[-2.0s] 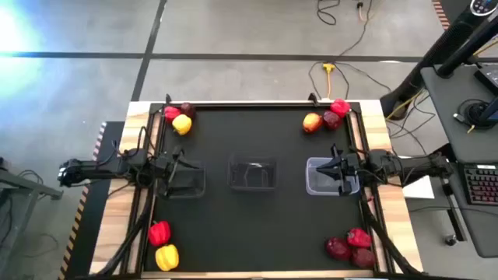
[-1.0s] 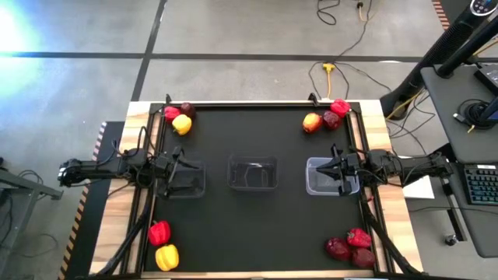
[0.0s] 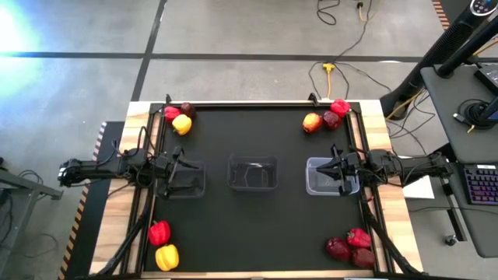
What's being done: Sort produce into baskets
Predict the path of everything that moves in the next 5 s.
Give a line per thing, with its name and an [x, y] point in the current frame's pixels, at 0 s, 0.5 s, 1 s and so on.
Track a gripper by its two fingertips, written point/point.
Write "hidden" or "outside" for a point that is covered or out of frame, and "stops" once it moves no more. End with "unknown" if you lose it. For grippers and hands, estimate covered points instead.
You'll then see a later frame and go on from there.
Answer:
dark red apple: [338, 248] [338, 248] [338, 248] [338, 248] hidden hidden hidden hidden hidden [303, 192] [322, 169]
right gripper: [316, 168]/[316, 170] [320, 147]/[319, 152] [307, 149]/[306, 157] [303, 173]/[298, 182] [323, 215]/[313, 225] [339, 234]/[322, 244] [344, 236]/[325, 246] [338, 238]/[322, 247] [325, 222]/[310, 233] [307, 184]/[296, 198] [325, 162]/[313, 176]

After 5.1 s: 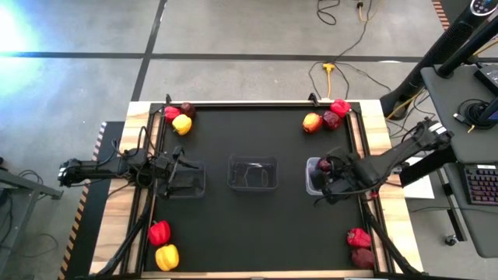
red apple: [363, 257] [363, 257] [363, 257] [363, 257] hidden hidden hidden hidden hidden [325, 187] [323, 181]
right gripper: [328, 157]/[316, 172] [326, 157]/[314, 172] [325, 157]/[311, 173] [324, 164]/[309, 182] [337, 214]/[321, 226] [361, 246]/[340, 251] [369, 249]/[348, 253] [367, 249]/[349, 253] [352, 222]/[336, 230] [335, 187]/[321, 201] [330, 175]/[316, 190]

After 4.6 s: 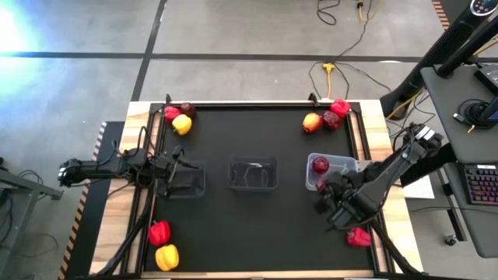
red apple: [325, 187] [323, 180] [320, 172] [315, 175] stops
right gripper: [331, 180]/[317, 195] [330, 174]/[316, 188] [328, 168]/[314, 182] [324, 169]/[310, 185] [327, 168]/[310, 185] [328, 153]/[314, 168] [332, 134]/[318, 146] [338, 121]/[320, 129] [338, 119]/[319, 126] [337, 119]/[320, 127] [337, 122]/[321, 130]

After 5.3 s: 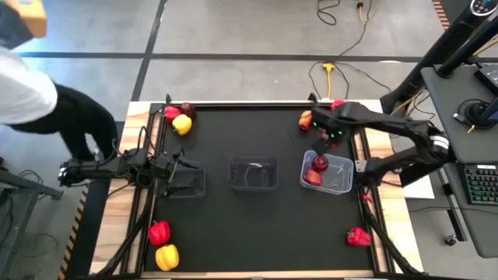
dark red apple: [331, 139] [342, 173] [342, 178] [333, 181] stops
red and yellow apple: [307, 120] [307, 120] [307, 120] [307, 120] [307, 120] [307, 120] [307, 120] hidden [312, 126] [325, 140] [337, 155]
left gripper: [199, 168]/[194, 187] [199, 168]/[194, 187] [199, 168]/[194, 187] [199, 168]/[194, 187] [199, 168]/[194, 187] [198, 166]/[192, 184] [194, 153]/[189, 170] [196, 147]/[195, 161] [202, 152]/[202, 164] [204, 153]/[204, 165] [205, 154]/[206, 166]
right gripper: [338, 136]/[321, 147] [346, 167]/[331, 176] [348, 172]/[330, 182] [334, 165]/[312, 175] [299, 161]/[291, 176] [270, 159]/[277, 179] [297, 141]/[291, 154] [314, 119]/[297, 122] [326, 123]/[304, 121] [335, 137]/[316, 140] [345, 152]/[327, 158]

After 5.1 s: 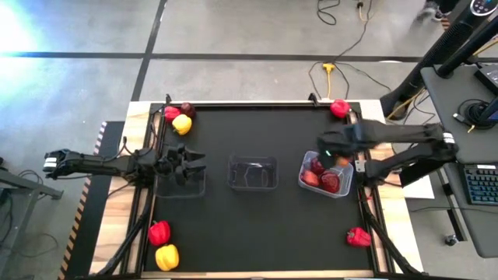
dark red apple: [330, 182] [335, 181] [335, 183] [334, 185] [335, 184] [337, 181] [339, 180] stops
red and yellow apple: [341, 159] hidden hidden [337, 169] [337, 169] hidden [335, 164] stops
left gripper: [205, 155]/[206, 166] [206, 156]/[204, 164] [205, 152]/[201, 159] [204, 147]/[200, 156] [206, 148]/[203, 156] [208, 148]/[207, 156] [209, 143]/[217, 150] [208, 135]/[217, 146] [192, 125]/[204, 136] [185, 111]/[202, 111] [185, 111]/[204, 111]
right gripper: [347, 156]/[330, 163] [343, 159]/[331, 171] [336, 159]/[325, 175] [332, 159]/[321, 177] [330, 157]/[319, 175] [325, 155]/[316, 172] [323, 153]/[314, 168] [321, 150]/[313, 164] [314, 136]/[306, 151] [309, 129]/[305, 146] [304, 120]/[307, 138]

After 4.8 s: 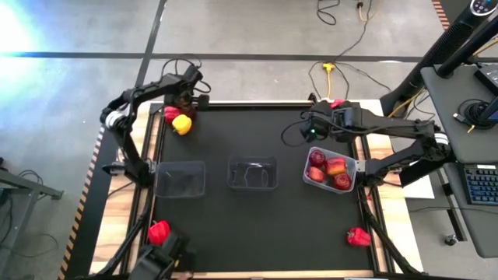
deep maroon apple: [188, 110] [195, 113] [216, 113] hidden [263, 133] [263, 134] [264, 135] [264, 134] [266, 132] hidden hidden
left gripper: [182, 110]/[202, 109] [189, 114]/[206, 114] [209, 114]/[225, 117] [239, 124]/[254, 129] [254, 133]/[269, 137] [251, 123]/[265, 132] [231, 115]/[246, 127] [214, 123]/[227, 135] [216, 143]/[224, 153] [224, 149]/[227, 161] [238, 148]/[240, 160]
right gripper: [305, 121]/[307, 140] [302, 118]/[305, 135] [295, 118]/[301, 140] [299, 149]/[300, 171] [302, 160]/[302, 183] [292, 141]/[295, 166] [277, 128]/[282, 151] [266, 127]/[270, 146] [267, 126]/[265, 144] [288, 147]/[284, 162] [310, 161]/[306, 177]

